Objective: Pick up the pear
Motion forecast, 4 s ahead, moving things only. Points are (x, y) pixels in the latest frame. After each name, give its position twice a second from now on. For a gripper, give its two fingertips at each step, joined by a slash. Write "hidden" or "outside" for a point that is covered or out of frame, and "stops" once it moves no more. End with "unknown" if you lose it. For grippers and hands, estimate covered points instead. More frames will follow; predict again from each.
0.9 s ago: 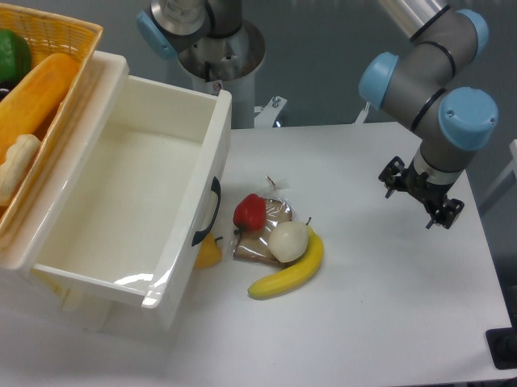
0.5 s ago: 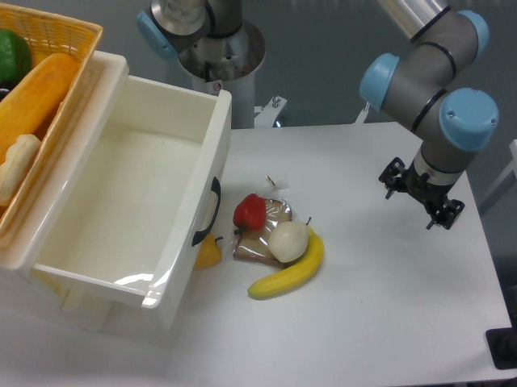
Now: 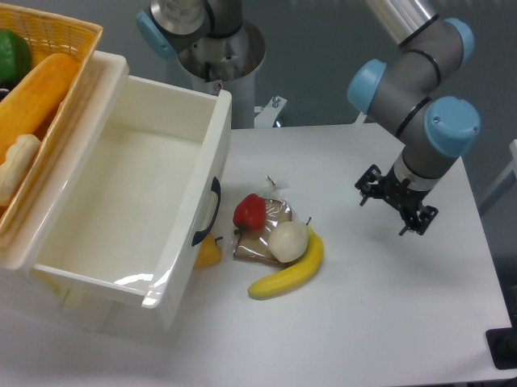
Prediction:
pale white pear: (288, 241) (288, 241) (288, 241) (288, 241) (287, 239) (286, 237) (284, 234) (308, 238) (339, 243)
gripper: (400, 232)/(364, 205) (390, 225)/(355, 199) (349, 239)/(316, 211) (326, 235)/(295, 207) (318, 226)/(297, 207) (312, 222)/(301, 211) (309, 218)/(306, 215) (312, 215)/(312, 215) (360, 216)/(360, 216)

